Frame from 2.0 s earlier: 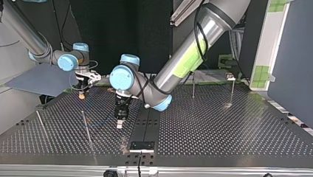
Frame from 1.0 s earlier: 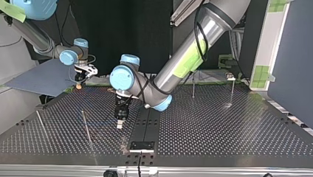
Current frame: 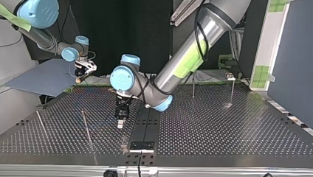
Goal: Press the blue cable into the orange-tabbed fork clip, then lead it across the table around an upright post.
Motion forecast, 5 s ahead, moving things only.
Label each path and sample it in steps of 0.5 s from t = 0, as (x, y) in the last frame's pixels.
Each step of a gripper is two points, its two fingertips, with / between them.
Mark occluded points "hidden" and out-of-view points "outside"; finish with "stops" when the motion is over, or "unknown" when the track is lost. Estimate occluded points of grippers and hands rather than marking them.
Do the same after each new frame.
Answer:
right gripper: (120, 128)/(120, 126) (121, 127)/(121, 124) (120, 122)/(120, 117) (119, 122)/(117, 116) (108, 112)/(107, 106) (92, 117)/(93, 110) (99, 110)/(100, 103) (97, 108)/(98, 102) (92, 110)/(94, 103) (97, 110)/(99, 104) (104, 112)/(104, 105)

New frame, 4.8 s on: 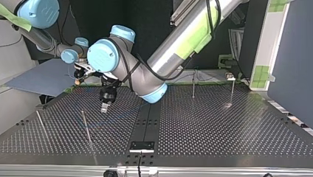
right gripper: (104, 112)/(104, 105) (105, 112)/(105, 106) (106, 110)/(105, 103) (108, 112)/(108, 104) (115, 114)/(114, 105) (125, 113)/(120, 105) (134, 107)/(126, 101) (139, 97)/(131, 92) (144, 85)/(138, 81) (154, 76)/(148, 72) (163, 67)/(158, 63)

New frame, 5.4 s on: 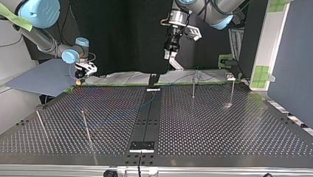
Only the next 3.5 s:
right gripper: (171, 62)/(166, 59) (176, 53)/(172, 50) (179, 51)/(176, 48) stops

